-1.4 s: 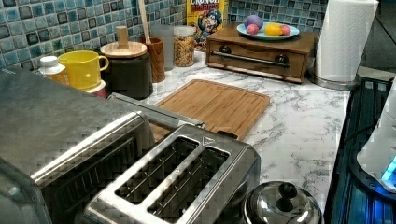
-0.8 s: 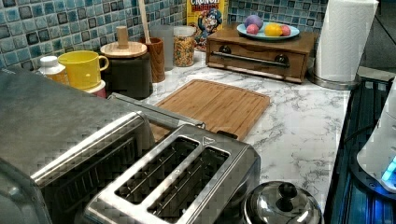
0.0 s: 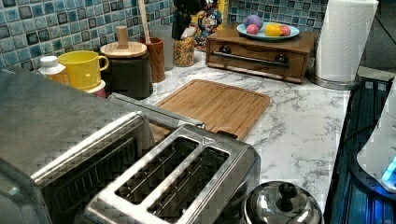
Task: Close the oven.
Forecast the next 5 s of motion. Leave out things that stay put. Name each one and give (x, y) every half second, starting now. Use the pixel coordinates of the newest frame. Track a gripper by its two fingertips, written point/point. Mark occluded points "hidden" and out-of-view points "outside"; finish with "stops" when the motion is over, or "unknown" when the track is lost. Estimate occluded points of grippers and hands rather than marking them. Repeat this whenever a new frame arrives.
toaster oven door: (144, 123) (144, 123) (144, 123) (144, 123) (144, 123) (144, 123) (144, 123) (144, 121) (140, 116) (127, 108) (108, 102)
black robot gripper: (177, 40)/(174, 37) (175, 63)/(172, 60) (173, 93)/(169, 90) (172, 109)/(169, 105) (167, 109)/(163, 106) (165, 113)/(161, 110) (165, 114)/(161, 112) (166, 114)/(162, 111) (161, 104)/(158, 101) (140, 93)/(136, 90) (110, 91)/(106, 89)

